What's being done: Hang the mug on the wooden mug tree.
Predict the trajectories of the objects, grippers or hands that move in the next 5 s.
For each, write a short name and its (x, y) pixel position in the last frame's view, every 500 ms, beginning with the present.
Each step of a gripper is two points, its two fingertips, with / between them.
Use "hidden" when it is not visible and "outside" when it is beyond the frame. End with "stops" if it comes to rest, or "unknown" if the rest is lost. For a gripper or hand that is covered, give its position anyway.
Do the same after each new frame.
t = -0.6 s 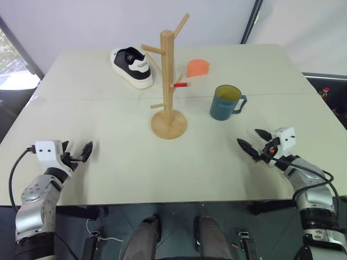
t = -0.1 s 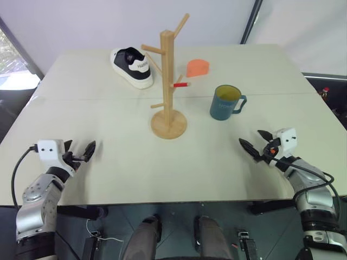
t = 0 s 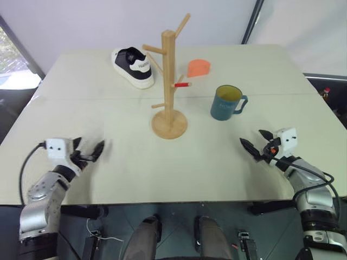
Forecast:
teal mug with yellow interior: (227, 102) (225, 102) (224, 102) (221, 103) (215, 109) (192, 120) (178, 107) (179, 103) (178, 100) (176, 103) (184, 101)
left gripper: (81, 137)/(104, 140) (125, 132)/(144, 145) (169, 128)/(185, 149) (167, 128)/(183, 149) (155, 125)/(171, 144) (120, 115)/(138, 130) (113, 108)/(132, 123) (114, 107)/(133, 123) (114, 106)/(133, 122) stops
right gripper: (240, 138)/(259, 130) (237, 124)/(252, 120) (234, 111)/(245, 110) (229, 107)/(238, 105) (224, 107)/(228, 104) (200, 104)/(202, 99) (186, 88)/(188, 83) (187, 84)/(189, 80) (185, 82)/(186, 78) (181, 85)/(185, 78) (197, 82)/(208, 60)

